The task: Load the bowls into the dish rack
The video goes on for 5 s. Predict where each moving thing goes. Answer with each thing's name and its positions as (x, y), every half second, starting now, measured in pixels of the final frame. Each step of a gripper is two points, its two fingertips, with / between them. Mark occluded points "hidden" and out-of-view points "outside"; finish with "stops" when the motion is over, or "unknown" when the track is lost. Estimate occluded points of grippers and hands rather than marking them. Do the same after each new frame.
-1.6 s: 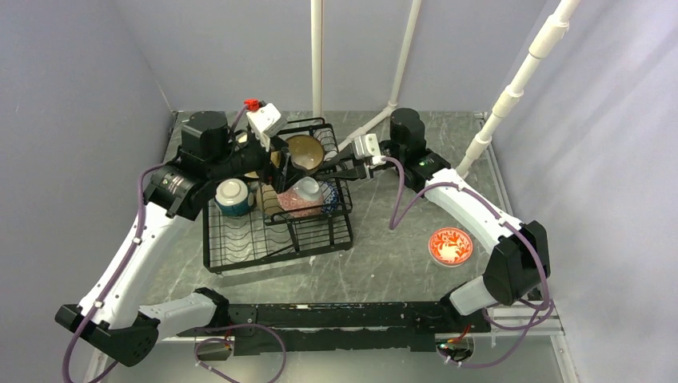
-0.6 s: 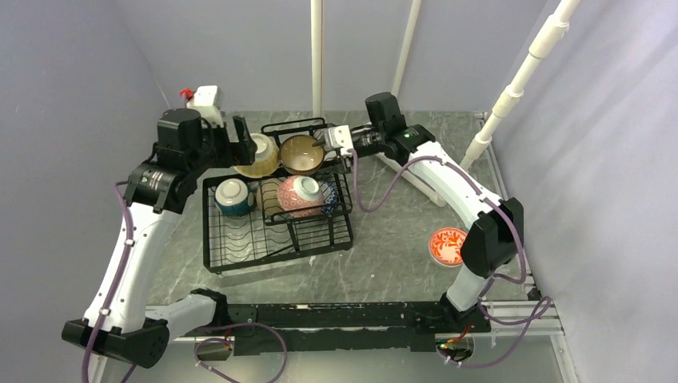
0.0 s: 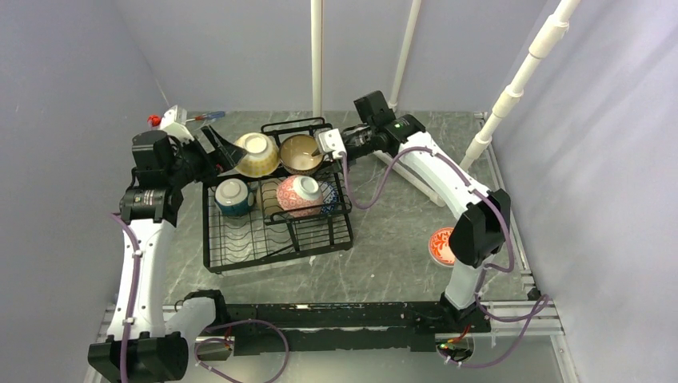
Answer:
dark brown patterned bowl: (301, 154) (300, 152) (299, 150) (299, 150) (300, 156) (302, 157) (301, 155) (299, 152) (298, 150) (296, 142) (296, 133)
yellow bowl with blue patterned interior: (255, 154) (253, 202) (253, 234) stops
robot's left gripper: (220, 161)/(244, 151) (229, 155)/(249, 146) (231, 166)/(252, 159) (229, 138)/(253, 151) (278, 134)/(288, 160) (292, 142)/(293, 167) (288, 151)/(284, 174) (289, 154)/(285, 172) (294, 167)/(292, 172) (293, 169)/(293, 170) (302, 153)/(302, 153)
robot's right gripper: (317, 173)/(312, 157) (313, 172)/(312, 169) (310, 169)/(309, 167) (310, 159)/(309, 157) (310, 157)/(309, 156) (310, 154)/(310, 153) (314, 149)/(314, 147) (314, 149)/(314, 147) (316, 151)/(316, 148) (319, 158)/(317, 139) (320, 159)/(322, 127)

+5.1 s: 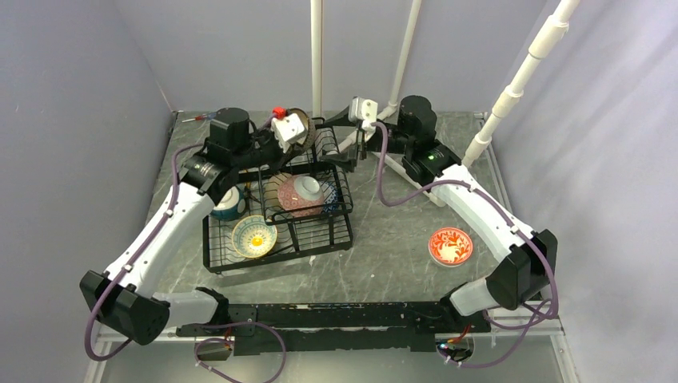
dark brown patterned bowl: (297, 130) (301, 139) (307, 143) (292, 148) (290, 148) (281, 146) stops
pink patterned bowl: (301, 196) (301, 196) (301, 196) (300, 195) (300, 195) (300, 195) (300, 195) (299, 195) (297, 193) (288, 188) (285, 187)
robot's left gripper: (304, 149)/(304, 150) (310, 138)/(310, 138) (313, 139)/(313, 139) (293, 142)/(293, 142) (281, 146)/(285, 143) (257, 144)/(273, 140) (250, 147)/(274, 149) (270, 155)/(290, 163) (261, 159)/(283, 167) (255, 163)/(278, 171) (237, 167)/(266, 172)
robot's right gripper: (320, 157)/(324, 123) (319, 141)/(334, 114) (319, 136)/(331, 130) (306, 152)/(314, 151) (294, 152)/(302, 150) (277, 161)/(285, 158) (280, 159)/(291, 152) (310, 178)/(323, 170) (308, 199)/(319, 192) (295, 199)/(305, 192) (296, 194)/(308, 184)

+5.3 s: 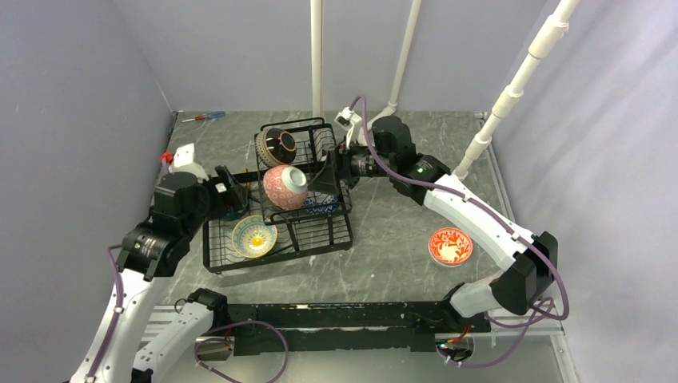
yellow bowl with blue patterned interior: (253, 237) (253, 237) (252, 235) (228, 211) (231, 158) (274, 116) (300, 120) (319, 125) (329, 132) (328, 136) (325, 137)
robot's left gripper: (216, 197)/(246, 189) (227, 251)/(249, 233) (242, 243)/(243, 243) (213, 228)/(213, 228) (190, 152)/(190, 152) (256, 113)/(256, 113) (285, 113)/(285, 113) (281, 110)/(314, 118) (298, 127)/(318, 139) (313, 131)/(326, 141) (315, 132)/(327, 139)
robot's right gripper: (309, 186)/(322, 176) (323, 178)/(336, 170) (325, 177)/(338, 169) (325, 176)/(338, 168) (317, 162)/(329, 154) (298, 132)/(311, 126) (309, 125)/(312, 124) (319, 136)/(323, 135) (328, 131)/(330, 129) (327, 135)/(328, 132) (325, 137)/(327, 134)

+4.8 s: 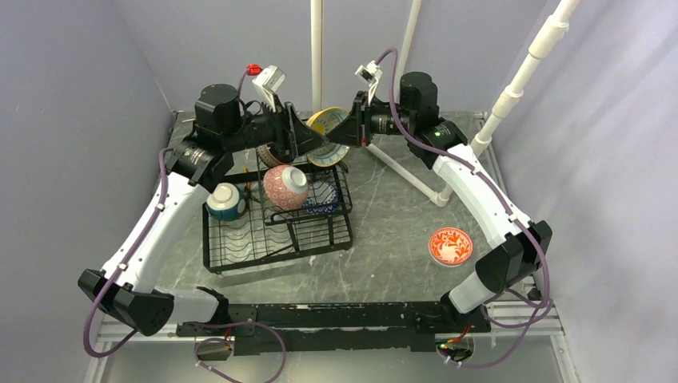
yellow bowl with blue patterned interior: (327, 137) (323, 137) (292, 150) (287, 145) (298, 145) (319, 144) (331, 139) (331, 137) (314, 140) (270, 148) (248, 165)
robot's left gripper: (316, 132)/(328, 140) (309, 131)/(323, 136) (281, 129)/(294, 130) (274, 137)/(275, 137) (287, 131)/(288, 131) (285, 124)/(313, 129) (303, 137)/(321, 132) (319, 143)/(332, 138) (302, 148)/(314, 143) (257, 151)/(262, 150) (227, 171)/(247, 166)
robot's right gripper: (325, 137)/(327, 134) (323, 138)/(329, 131) (320, 140)/(328, 129) (316, 142)/(323, 131) (303, 139)/(316, 133) (321, 141)/(323, 141) (331, 127)/(332, 127) (329, 127)/(330, 127) (310, 133)/(311, 132) (263, 138)/(267, 132) (246, 155)/(247, 154)

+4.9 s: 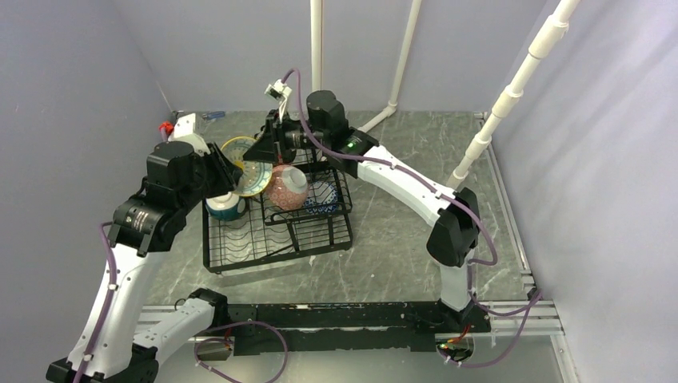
yellow bowl with blue patterned interior: (246, 166) (267, 155) (270, 154) (273, 152) (270, 154) (246, 158) (238, 174) (237, 190) (241, 196) (245, 202) (246, 203)
robot's left gripper: (231, 172)/(240, 169) (235, 171)/(263, 166) (251, 168)/(274, 164) (262, 163)/(277, 161) (260, 164)/(276, 161) (238, 164)/(257, 159) (213, 177)/(236, 172) (224, 200)/(247, 200) (228, 206)/(249, 213) (233, 208)/(250, 221) (236, 203)/(251, 217)
robot's right gripper: (245, 154)/(246, 153) (265, 146)/(266, 146) (265, 144)/(266, 143) (268, 143)/(268, 142) (274, 137)/(277, 129) (276, 141)/(280, 130) (282, 146)/(288, 135) (299, 147)/(305, 136) (310, 149)/(316, 139) (314, 151)/(321, 142) (316, 151)/(322, 142)

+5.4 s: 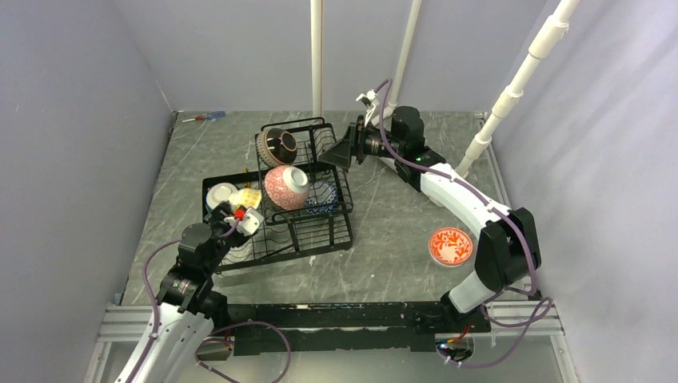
dark brown patterned bowl: (278, 147) (278, 147) (278, 147) (299, 145) (313, 146) stops
yellow bowl with blue patterned interior: (245, 200) (244, 202) (245, 203) (257, 203) (274, 212) (291, 221) (298, 225) (296, 230) (298, 231) (307, 228) (328, 224)
pink patterned bowl: (287, 187) (287, 187) (289, 187) (313, 186) (330, 185) stops
black wire dish rack: (278, 198) (278, 198) (278, 198) (298, 197) (312, 198) stops
teal and white bowl: (224, 199) (224, 199) (224, 199) (241, 200) (253, 202) stops
blue patterned bowl: (321, 198) (321, 198) (321, 198) (337, 196) (348, 195) stops
robot's left gripper: (230, 203)/(247, 216) (229, 205)/(246, 218) (230, 206)/(247, 220) (240, 205)/(256, 220) (260, 208)/(269, 226) (283, 214)/(285, 234) (291, 214)/(289, 234) (286, 223)/(280, 251) (276, 234)/(277, 257) (289, 228)/(289, 244) (312, 216)/(312, 229)
robot's right gripper: (320, 157)/(329, 149) (328, 168)/(344, 163) (328, 167)/(336, 166) (349, 165)/(356, 165) (369, 161)/(376, 162) (370, 161)/(376, 162) (370, 161)/(376, 162) (370, 161)/(376, 162) (370, 161)/(377, 162) (383, 151)/(400, 149) (400, 167)/(425, 171)

